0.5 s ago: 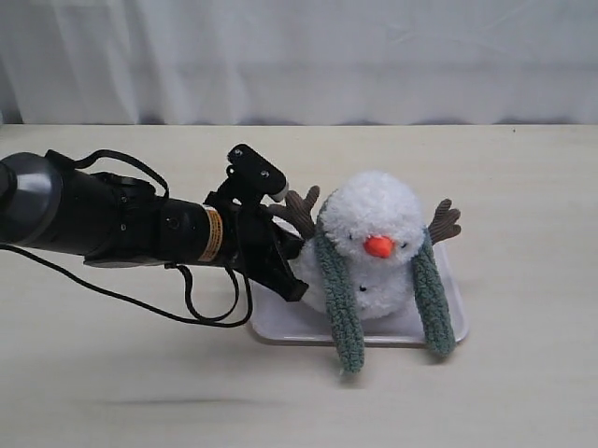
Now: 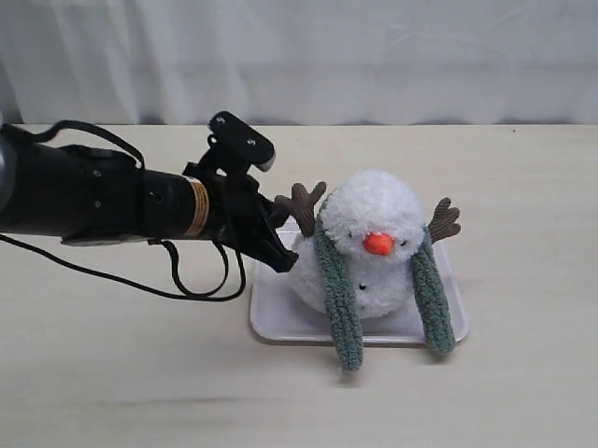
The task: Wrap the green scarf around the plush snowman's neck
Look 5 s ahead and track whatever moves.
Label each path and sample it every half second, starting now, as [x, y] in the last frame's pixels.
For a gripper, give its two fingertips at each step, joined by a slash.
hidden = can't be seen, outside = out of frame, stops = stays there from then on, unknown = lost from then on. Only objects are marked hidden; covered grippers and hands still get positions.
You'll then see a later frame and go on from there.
robot's left gripper: [289, 218]/[289, 218] [234, 148]/[234, 148] [18, 38]/[18, 38] outside outside outside outside outside outside outside outside
robot's right gripper: [578, 20]/outside [594, 138]/outside outside stops

